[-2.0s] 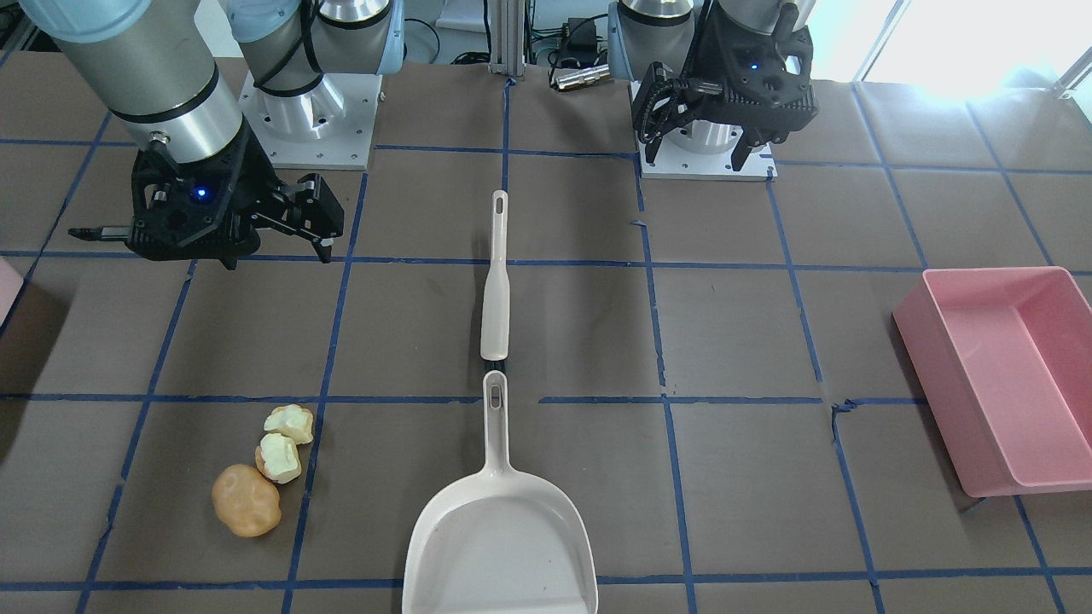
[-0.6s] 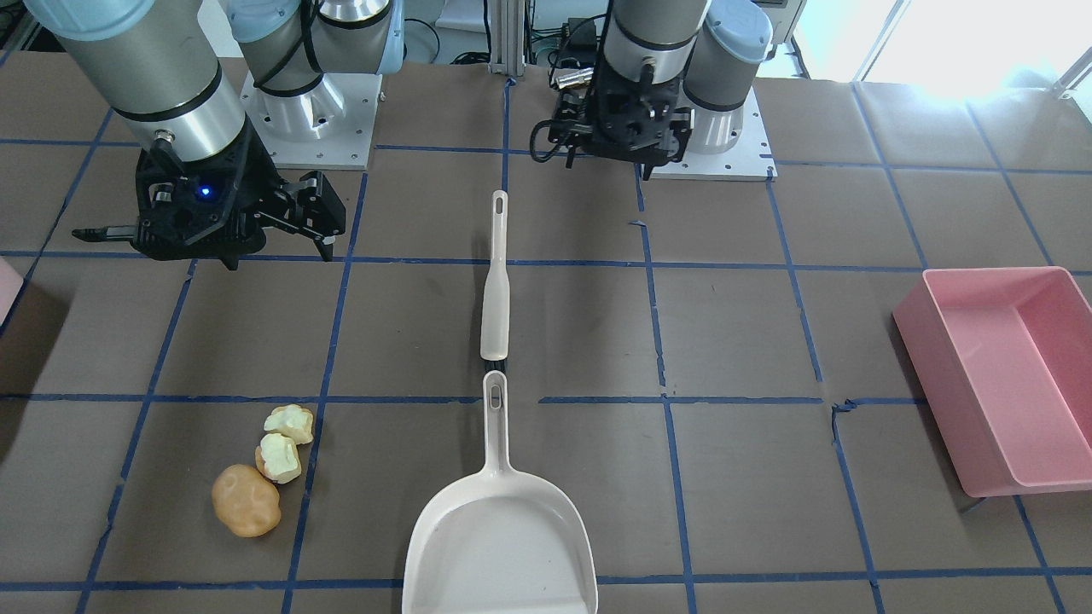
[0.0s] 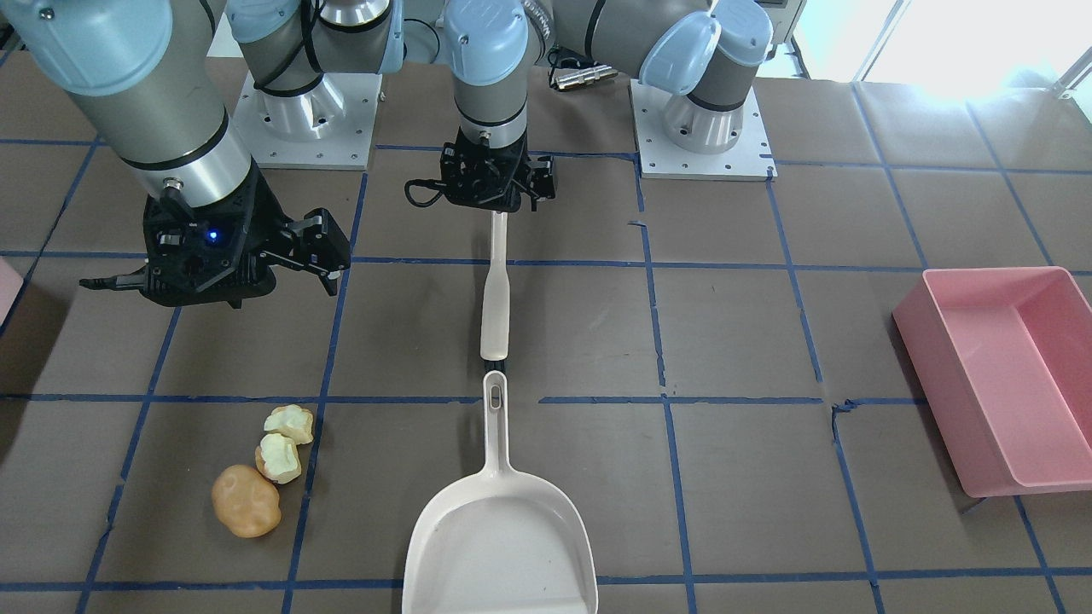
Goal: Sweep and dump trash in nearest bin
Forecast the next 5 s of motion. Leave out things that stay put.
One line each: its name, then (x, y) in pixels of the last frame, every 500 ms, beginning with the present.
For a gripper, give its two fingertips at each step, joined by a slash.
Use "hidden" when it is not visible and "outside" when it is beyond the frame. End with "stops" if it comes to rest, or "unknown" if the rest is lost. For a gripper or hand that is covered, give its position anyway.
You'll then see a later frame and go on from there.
cream hand brush with black bristles: (495, 283) (495, 283) (492, 284) (483, 288) (474, 292) (515, 268) (557, 244) (633, 251) (700, 268) (695, 293) (690, 292)
robot's left gripper: (535, 205)/(475, 197) (522, 225)/(468, 215) (523, 226)/(473, 217) (510, 225)/(486, 221) (506, 223)/(490, 220) (520, 204)/(504, 201) (577, 170)/(559, 168) (641, 168)/(621, 166) (700, 172)/(678, 171) (692, 189)/(667, 187) (688, 188)/(663, 185)
robot's right gripper: (331, 287)/(244, 298) (332, 296)/(245, 308) (332, 297)/(246, 308) (333, 297)/(247, 309) (333, 299)/(247, 311) (338, 293)/(253, 305) (359, 295)/(276, 310) (391, 304)/(311, 319) (469, 336)/(396, 352) (529, 376)/(462, 385) (530, 387)/(466, 394)

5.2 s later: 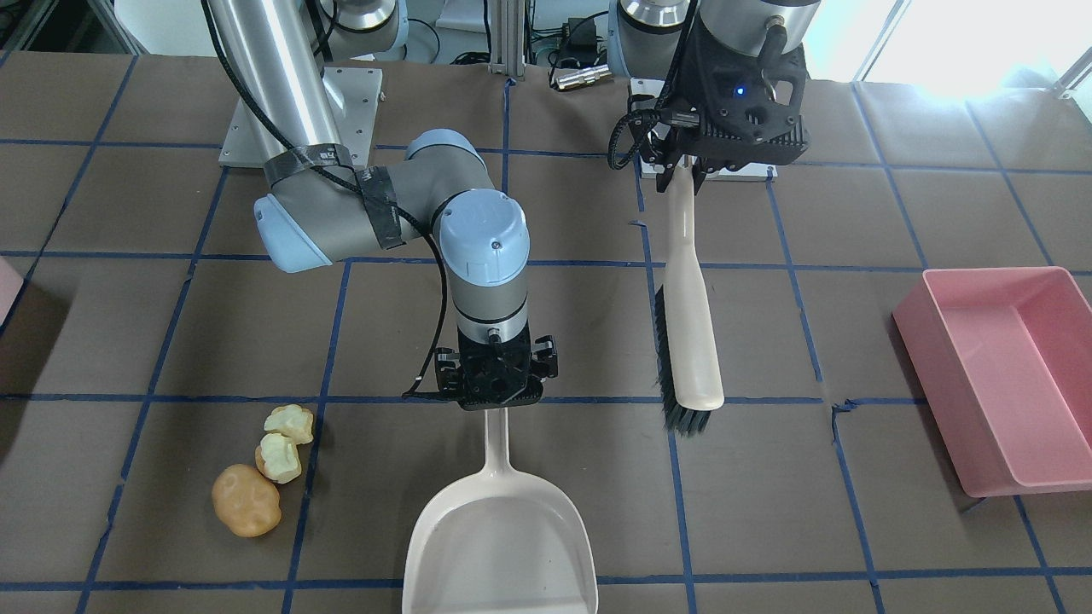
cream plastic dustpan: (500, 520) (500, 520) (500, 520) (501, 520) (504, 519) (507, 519) (492, 515) (461, 509) (431, 503) (295, 479) (156, 455)
robot's right gripper: (530, 388)/(469, 394) (513, 400)/(460, 405) (512, 402)/(468, 406) (510, 403)/(475, 407) (508, 405)/(479, 408) (508, 403)/(478, 407) (505, 403)/(482, 406) (486, 399)/(463, 404) (404, 381)/(379, 389) (237, 331)/(208, 345) (70, 307)/(41, 324)

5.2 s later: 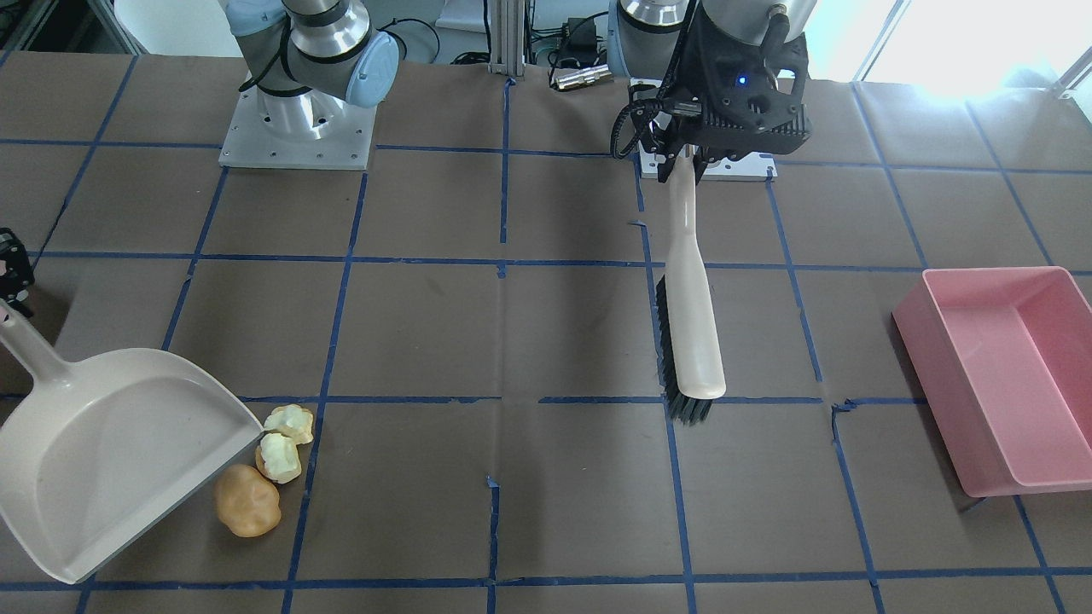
cream hand brush with black bristles: (689, 283) (689, 283) (689, 283) (598, 306) (507, 329) (422, 350) (384, 355) (346, 361) (333, 367) (324, 373) (316, 378)
cream plastic dustpan: (111, 447) (94, 452) (77, 457) (93, 457) (110, 457) (125, 458) (132, 464) (139, 470) stops
robot's left gripper: (689, 178)/(664, 175) (689, 178)/(663, 175) (688, 176)/(663, 174) (685, 176)/(660, 174) (603, 217)/(579, 214) (462, 260)/(442, 256) (379, 288)/(361, 287) (343, 275)/(325, 278) (304, 304)/(286, 310) (293, 299)/(275, 306) (294, 300)/(276, 307)
robot's right gripper: (31, 313)/(3, 330) outside outside outside outside outside outside (5, 432)/outside stops

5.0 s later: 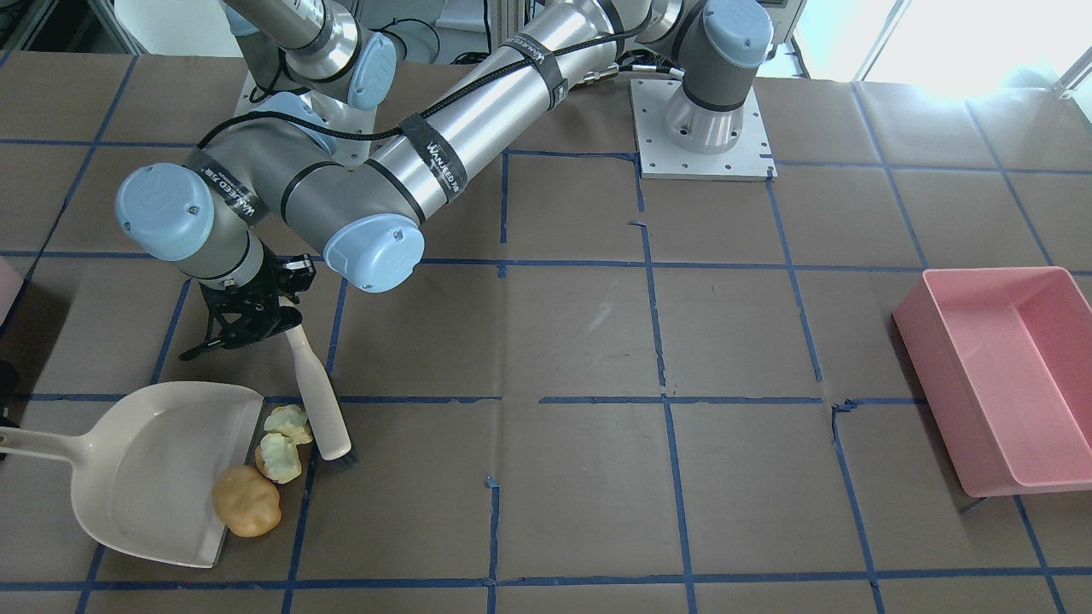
cream hand brush with black bristles: (316, 379) (293, 383) (269, 388) (258, 376) (252, 358) (245, 341) (280, 399) (315, 464) (298, 465) (281, 466) (261, 462)
brown potato-like lump: (246, 500) (241, 506) (237, 512) (235, 514) (233, 514) (232, 515) (232, 515) (231, 515) (225, 516) (219, 518) (205, 515)
pale yellow scrap: (288, 423) (266, 423) (244, 423) (227, 423) (213, 422) (199, 421) stops
pale yellow scrap: (278, 457) (260, 459) (242, 462) (225, 469) (209, 477) (192, 486) (193, 487) (196, 486) (192, 486) (189, 486) (178, 482)
robot's left gripper: (293, 300)/(275, 307) (288, 313)/(269, 319) (280, 307)/(262, 310) (276, 304)/(257, 302) (280, 295)/(263, 290) (287, 251)/(268, 248) (318, 314)/(296, 317) (295, 373)/(274, 379) (293, 382)/(272, 388) (296, 379)/(275, 382) (297, 373)/(278, 371)

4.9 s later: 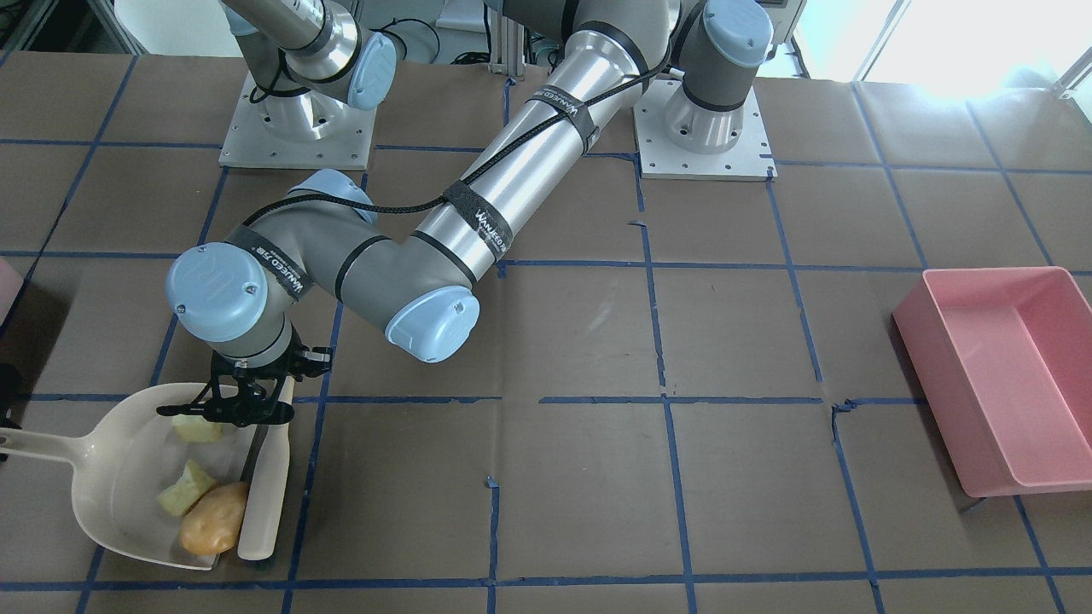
cream hand brush with black bristles: (268, 467) (239, 447) (210, 427) (277, 417) (344, 407) (411, 393) (475, 346) (512, 315) (507, 311) (502, 306) (500, 304)
cream plastic dustpan: (143, 471) (143, 471) (143, 471) (143, 473) (143, 474) (140, 476) (110, 478) (92, 479) hidden hidden hidden
brown potato-like lump: (215, 518) (176, 505) (137, 491) (149, 495) (161, 499) (167, 502) (123, 494) (97, 489) hidden hidden hidden
pale yellow scrap: (196, 421) (196, 420) (196, 420) (197, 421) (199, 423) (196, 425) (169, 424) (154, 423) hidden hidden hidden
pale yellow scrap: (186, 486) (155, 472) (123, 457) (129, 456) (136, 456) (138, 455) (107, 450) (89, 447) hidden hidden hidden
robot's left gripper: (298, 376)/(278, 375) (293, 363)/(274, 356) (287, 355)/(270, 346) (290, 329)/(273, 319) (341, 327)/(322, 320) (464, 302)/(445, 299) (539, 254)/(521, 254) (518, 225)/(502, 225) (507, 225)/(490, 224) stops
robot's right gripper: (12, 433)/outside (12, 433)/outside (15, 433)/(2, 458) (16, 433)/(3, 458) (17, 433)/(4, 458) (13, 435)/outside outside outside outside outside outside

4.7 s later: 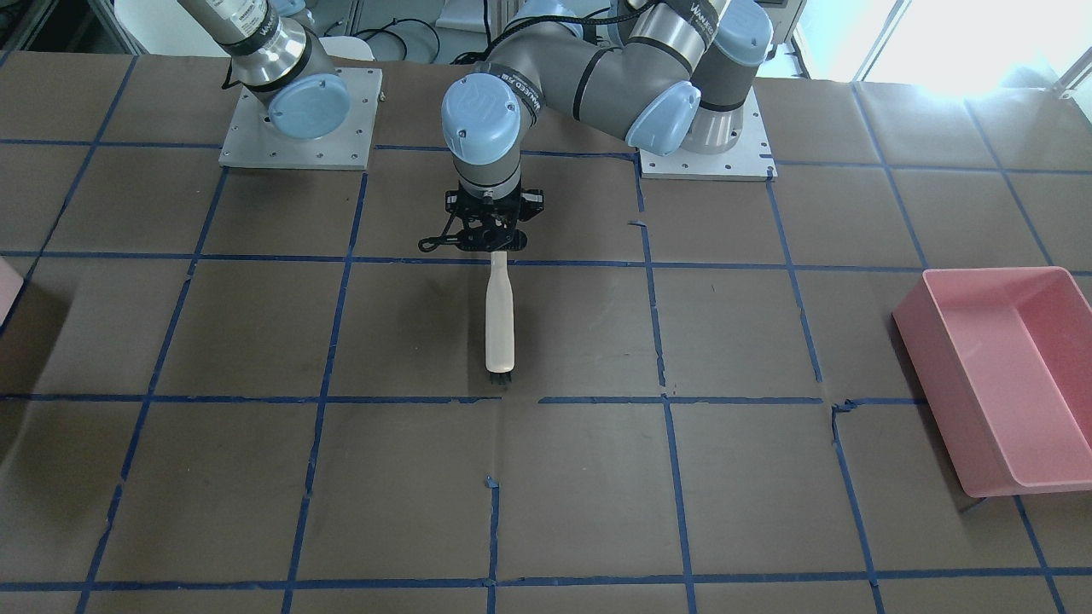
robot's left gripper: (508, 224)/(491, 224) (510, 225)/(493, 226) (511, 228)/(495, 229) (512, 230)/(496, 230) (516, 229)/(490, 230) (520, 230)/(481, 231) (525, 236)/(468, 234) (550, 255)/(486, 249) (615, 260)/(542, 251) (659, 217)/(581, 200) (668, 199)/(587, 180)

